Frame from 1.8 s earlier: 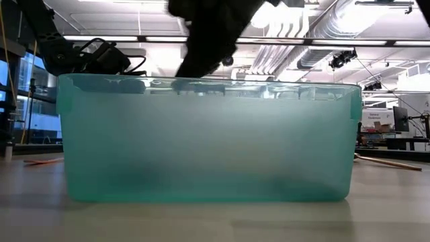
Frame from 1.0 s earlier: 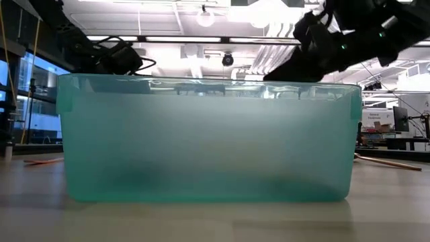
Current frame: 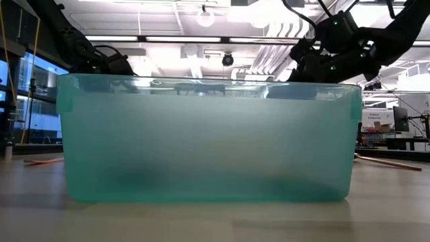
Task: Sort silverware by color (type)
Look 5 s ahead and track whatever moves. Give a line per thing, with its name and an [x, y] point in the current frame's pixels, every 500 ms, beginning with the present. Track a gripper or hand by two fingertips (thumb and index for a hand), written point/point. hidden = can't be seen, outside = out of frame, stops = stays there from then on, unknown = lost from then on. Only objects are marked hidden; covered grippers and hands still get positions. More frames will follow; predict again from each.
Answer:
robot's left gripper: [121, 132]/[129, 131] [126, 118]/[134, 117] [119, 135]/[127, 135] [122, 141]/[128, 141] [125, 137]/[131, 138] [123, 140]/[130, 141] [130, 143]/[133, 143] [147, 119]/[147, 119] [136, 128]/[137, 129] [132, 141]/[134, 142] [132, 144]/[132, 144]

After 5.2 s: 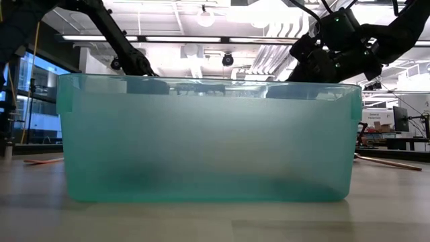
robot's left gripper: [133, 143]/[133, 143] [141, 110]/[141, 110] [191, 83]/[191, 83] [215, 110]/[215, 110] [209, 127]/[209, 126] [214, 117]/[214, 117] [192, 85]/[192, 85] [163, 92]/[163, 92] [148, 98]/[148, 98] [147, 96]/[147, 96] [100, 92]/[100, 92]
robot's right gripper: [266, 95]/[266, 95] [267, 92]/[267, 92] [268, 92]/[268, 92] [274, 82]/[274, 82] [274, 82]/[274, 82] [275, 84]/[275, 84] [267, 70]/[267, 70] [254, 78]/[254, 78] [252, 76]/[252, 76] [251, 70]/[251, 70] [252, 67]/[252, 67]

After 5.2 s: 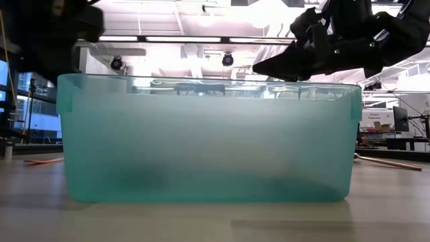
robot's left gripper: [71, 77]/[71, 77] outside outside outside [68, 91]/[68, 91] [164, 77]/[165, 76] [182, 83]/[182, 83] [202, 99]/[202, 99] [217, 91]/[217, 91] [226, 101]/[226, 101] [225, 111]/[225, 111]
robot's right gripper: [253, 68]/[253, 68] [256, 70]/[256, 70] [256, 72]/[256, 72] [257, 74]/[257, 74] [258, 77]/[258, 77] [256, 77]/[256, 77] [254, 81]/[254, 81] [254, 86]/[254, 86] stops

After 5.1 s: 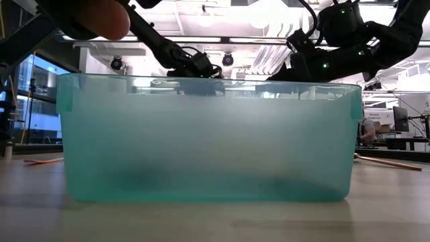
gray utensil: hidden hidden hidden hidden hidden hidden hidden hidden hidden [398, 167] [383, 168]
human hand: [120, 30]/[87, 10] [89, 7]/[64, 0] outside outside outside outside outside outside outside outside outside
robot's left gripper: [225, 111]/[225, 111] [221, 108]/[221, 108] [208, 92]/[208, 92] [185, 93]/[185, 93] [179, 97]/[179, 97] stops
robot's right gripper: [255, 88]/[255, 88] [255, 88]/[255, 88] [257, 93]/[257, 93] [290, 114]/[290, 114] [339, 122]/[339, 122] outside outside outside outside outside [297, 117]/[297, 117]

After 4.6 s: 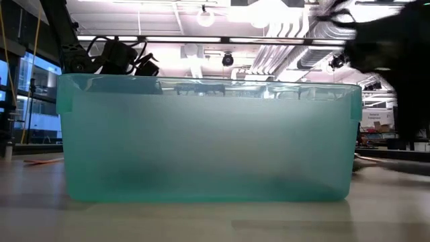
gray utensil: [398, 167] [380, 169] [380, 169] [380, 169] [376, 160] [363, 126] hidden hidden hidden hidden hidden
robot's left gripper: [182, 97]/[182, 97] [181, 100]/[181, 100] [179, 104]/[179, 104] [178, 106]/[178, 106] [176, 109]/[176, 109] [174, 109]/[174, 109] [174, 109]/[174, 109] [169, 114]/[169, 114] [168, 116]/[168, 116] [169, 115]/[169, 115] [172, 105]/[172, 105]
robot's right gripper: [398, 146]/[398, 146] [300, 119]/[300, 119] [326, 157]/[328, 160] [333, 175]/[334, 175] [331, 167]/[331, 167] [287, 104]/[287, 104] [213, 97]/[213, 97] [207, 143]/[207, 143] [204, 128]/[205, 130] [187, 113]/[187, 113] [238, 85]/[238, 85]

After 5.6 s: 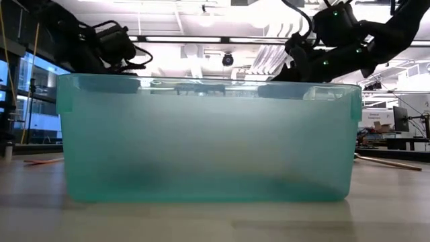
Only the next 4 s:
orange utensil: [55, 161] [55, 161] [55, 161] hidden hidden hidden hidden [176, 64] [178, 55]
robot's left gripper: [134, 120]/[134, 120] [97, 132]/[105, 128] [62, 138]/[75, 135] [68, 150]/[77, 150] [77, 146]/[78, 146] [137, 120]/[137, 120] [172, 75]/[172, 75] [179, 45]/[179, 45] [180, 42]/[180, 42]
robot's right gripper: [258, 92]/[258, 92] [257, 91]/[257, 91] [258, 93]/[258, 93] [258, 93]/[258, 93] [258, 94]/[258, 94] [258, 94]/[258, 94] [240, 72]/[240, 75] [178, 65]/[180, 76] [166, 66]/[167, 70]

